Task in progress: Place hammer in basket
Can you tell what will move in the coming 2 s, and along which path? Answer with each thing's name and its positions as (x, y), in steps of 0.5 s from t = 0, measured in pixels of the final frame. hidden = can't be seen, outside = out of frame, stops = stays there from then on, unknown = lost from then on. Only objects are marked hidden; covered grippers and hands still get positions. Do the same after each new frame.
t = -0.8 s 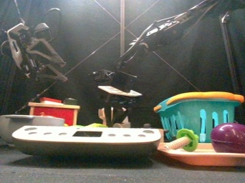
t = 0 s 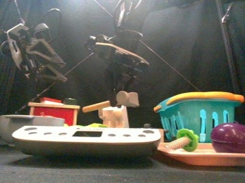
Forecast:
wooden toy hammer: (116, 102) (152, 69) (184, 74) (190, 102) (189, 122)
robot's right gripper: (116, 89) (153, 57) (199, 64) (190, 94) (191, 99)

